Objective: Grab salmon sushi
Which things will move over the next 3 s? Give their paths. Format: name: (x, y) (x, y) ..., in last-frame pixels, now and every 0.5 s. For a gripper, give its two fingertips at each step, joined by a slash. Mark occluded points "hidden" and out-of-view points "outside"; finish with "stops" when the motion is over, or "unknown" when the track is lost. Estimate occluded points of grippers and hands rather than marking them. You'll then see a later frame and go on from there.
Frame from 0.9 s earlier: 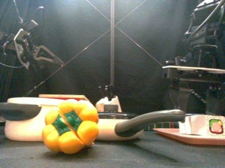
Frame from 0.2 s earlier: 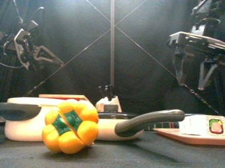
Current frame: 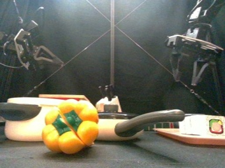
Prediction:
right gripper: (177, 81)/(194, 85) (173, 87)/(185, 89) (182, 105)/(191, 106) (182, 115)/(191, 116) (182, 122)/(191, 123) (181, 124)/(191, 125) (181, 126)/(190, 127)

